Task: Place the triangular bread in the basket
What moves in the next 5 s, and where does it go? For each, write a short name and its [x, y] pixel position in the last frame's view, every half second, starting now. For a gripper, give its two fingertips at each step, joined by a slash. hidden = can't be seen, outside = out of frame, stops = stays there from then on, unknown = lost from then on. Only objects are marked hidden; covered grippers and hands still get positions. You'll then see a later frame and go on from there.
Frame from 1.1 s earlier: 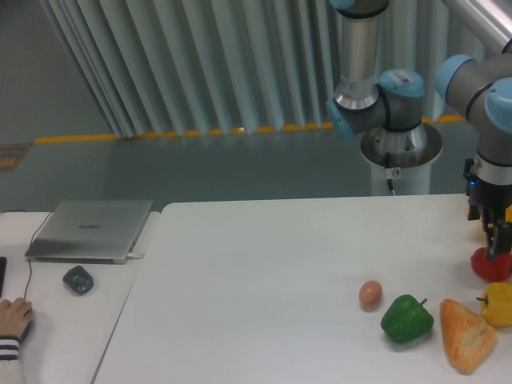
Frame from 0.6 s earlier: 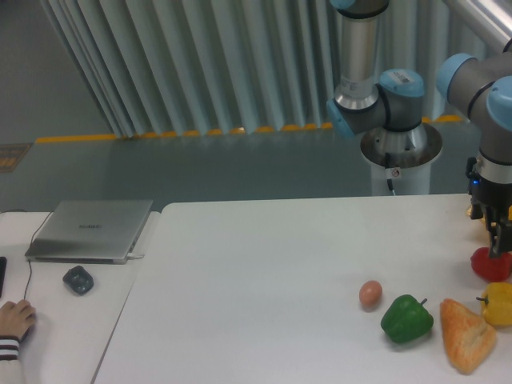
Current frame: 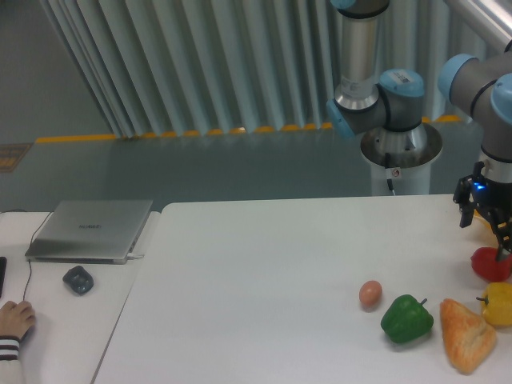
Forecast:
triangular bread: [466, 335] [466, 335] [466, 335] [466, 335] [466, 335] [466, 335] [469, 336] [461, 315] [453, 297] hidden hidden
gripper: [492, 256]/[459, 226] [485, 263]/[448, 235] [475, 295]/[435, 269] [475, 323]/[435, 295] [481, 323]/[440, 295] [481, 332]/[441, 304] [479, 333]/[454, 312] [460, 313]/[460, 313] [448, 262]/[448, 262] outside outside

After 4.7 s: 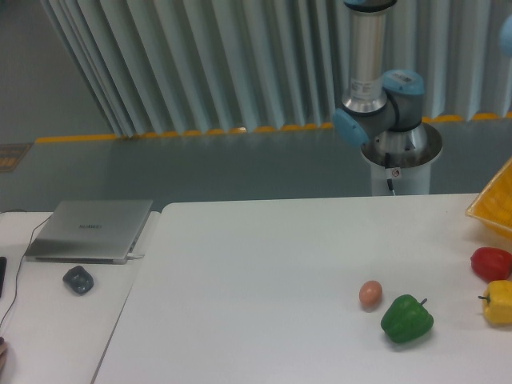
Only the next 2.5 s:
gripper: outside outside outside outside outside outside/[510, 191]

